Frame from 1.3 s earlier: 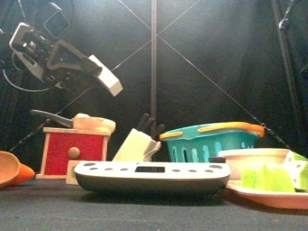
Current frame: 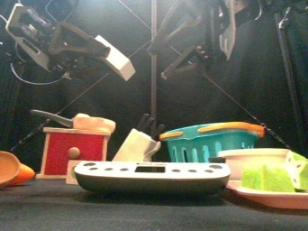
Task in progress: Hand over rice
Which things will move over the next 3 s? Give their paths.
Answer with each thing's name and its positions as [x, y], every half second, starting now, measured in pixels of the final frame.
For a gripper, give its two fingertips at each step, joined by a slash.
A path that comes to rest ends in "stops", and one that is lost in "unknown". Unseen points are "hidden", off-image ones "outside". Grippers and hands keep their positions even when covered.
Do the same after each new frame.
white rice box: [114, 57] [114, 58] [114, 58] [114, 59] [115, 61] [115, 64] [116, 66]
left gripper: [109, 51]/[105, 59] [110, 51]/[106, 60] [110, 51]/[106, 60] [110, 52]/[107, 61] [111, 53]/[107, 66] [110, 52]/[106, 73] [107, 49]/[103, 73]
right gripper: [150, 52]/[163, 76] [128, 59]/[144, 79] [113, 65]/[128, 81] [110, 68]/[121, 82] [110, 70]/[120, 82] [111, 72]/[121, 85] [112, 73]/[122, 86]

